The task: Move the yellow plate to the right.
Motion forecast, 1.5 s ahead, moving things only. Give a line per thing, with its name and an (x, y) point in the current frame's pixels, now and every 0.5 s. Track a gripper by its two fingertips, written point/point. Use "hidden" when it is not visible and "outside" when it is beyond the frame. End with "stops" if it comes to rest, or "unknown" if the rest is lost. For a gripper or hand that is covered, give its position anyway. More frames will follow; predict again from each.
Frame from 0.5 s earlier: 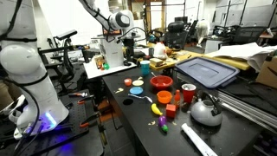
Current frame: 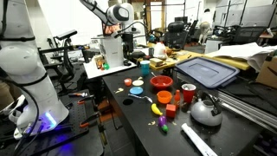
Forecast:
gripper: (130, 58)/(126, 58) (129, 55)/(124, 55) (123, 52)/(119, 52) unknown

